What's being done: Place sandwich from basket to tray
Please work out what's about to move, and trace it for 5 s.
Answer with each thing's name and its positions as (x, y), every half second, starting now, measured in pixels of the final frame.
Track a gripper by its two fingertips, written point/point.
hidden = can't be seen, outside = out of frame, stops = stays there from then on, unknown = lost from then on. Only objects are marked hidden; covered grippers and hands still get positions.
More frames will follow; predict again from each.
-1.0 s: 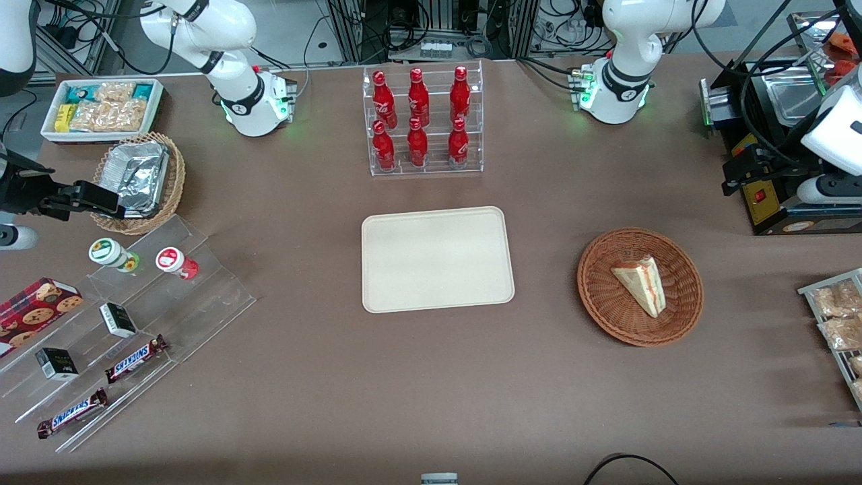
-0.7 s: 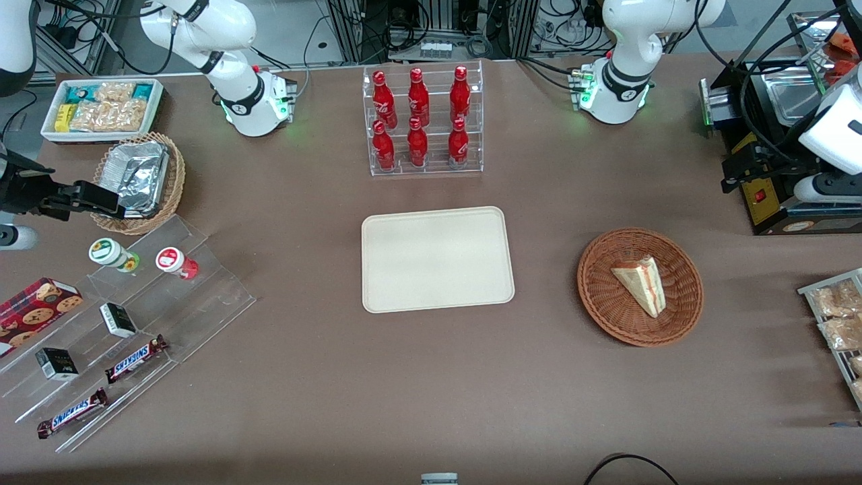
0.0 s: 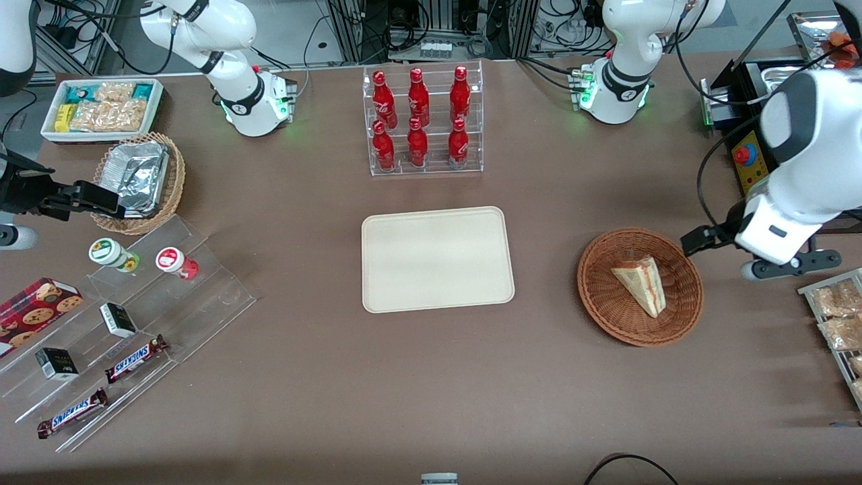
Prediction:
triangular sandwich: (642, 284) (642, 284) (642, 284) (642, 284) (639, 284) (601, 283) (562, 282) (509, 276) (452, 267) (434, 263) (432, 261)
gripper: (687, 252)/(733, 244) (658, 270)/(691, 250) (637, 274)/(667, 254) (628, 283)/(656, 265) (633, 280)/(647, 272) (651, 276)/(660, 271) (594, 268)/(603, 265) (496, 253)/(505, 251) (445, 247)/(453, 247) (428, 247)/(436, 247) (425, 247)/(441, 246)

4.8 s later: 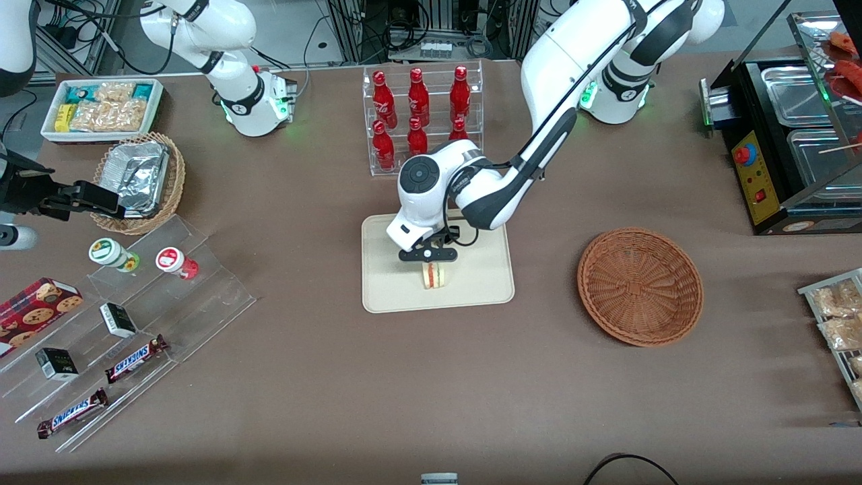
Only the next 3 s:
gripper: (427, 246)/(438, 246) (419, 248)/(447, 246) (430, 253)/(470, 247) (502, 264)/(546, 250) (589, 251)/(639, 242) (647, 229)/(699, 228) (697, 216)/(752, 217)

